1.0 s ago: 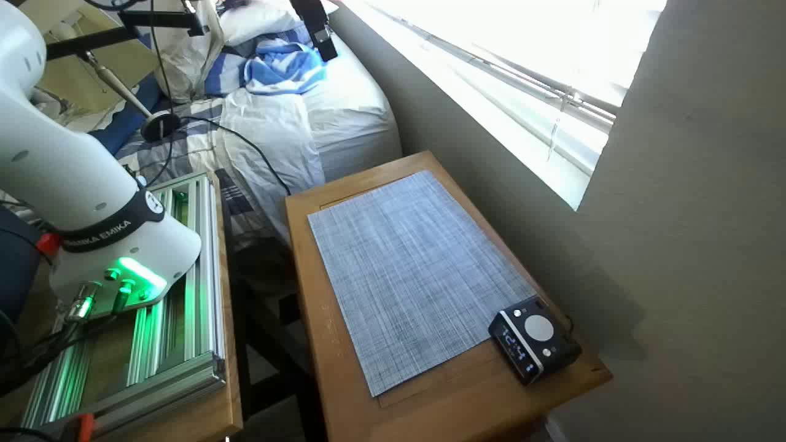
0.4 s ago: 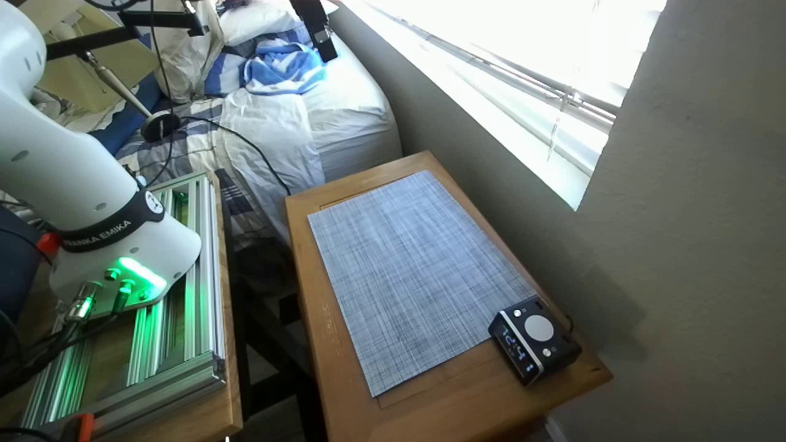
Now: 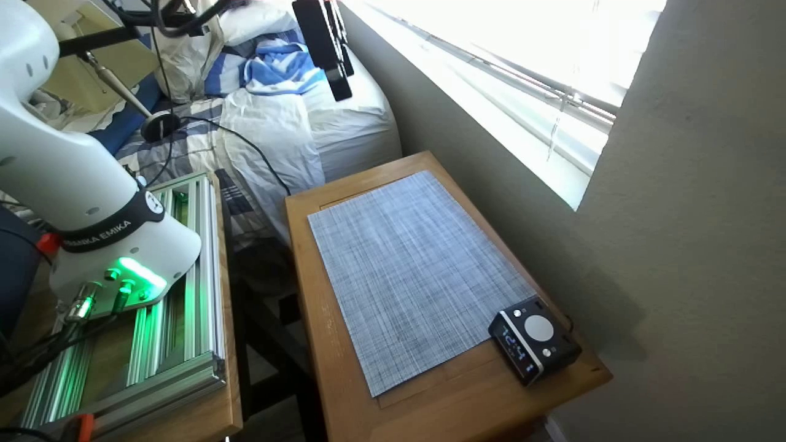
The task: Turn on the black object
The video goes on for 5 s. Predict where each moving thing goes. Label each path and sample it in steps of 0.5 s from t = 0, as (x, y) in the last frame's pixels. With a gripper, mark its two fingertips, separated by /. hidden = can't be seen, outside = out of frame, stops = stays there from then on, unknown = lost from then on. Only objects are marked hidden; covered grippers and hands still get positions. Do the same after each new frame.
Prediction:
gripper: (347, 97)/(350, 77) (406, 179)/(421, 145) (452, 221)/(465, 184) (453, 231)/(469, 192) (470, 275)/(491, 237) (509, 294)/(518, 277) (535, 306)/(535, 306) (539, 323)/(539, 323) (533, 332)/(533, 331) stops

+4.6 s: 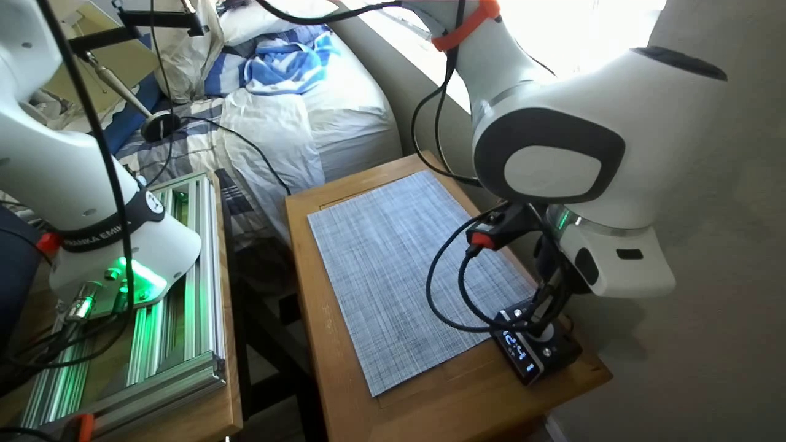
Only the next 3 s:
gripper: (533, 334)/(534, 334) (533, 334)/(534, 334) (534, 334)/(534, 334) (534, 334)/(534, 334) (545, 329)/(545, 328) (550, 330)/(558, 317) (556, 324)/(572, 286)

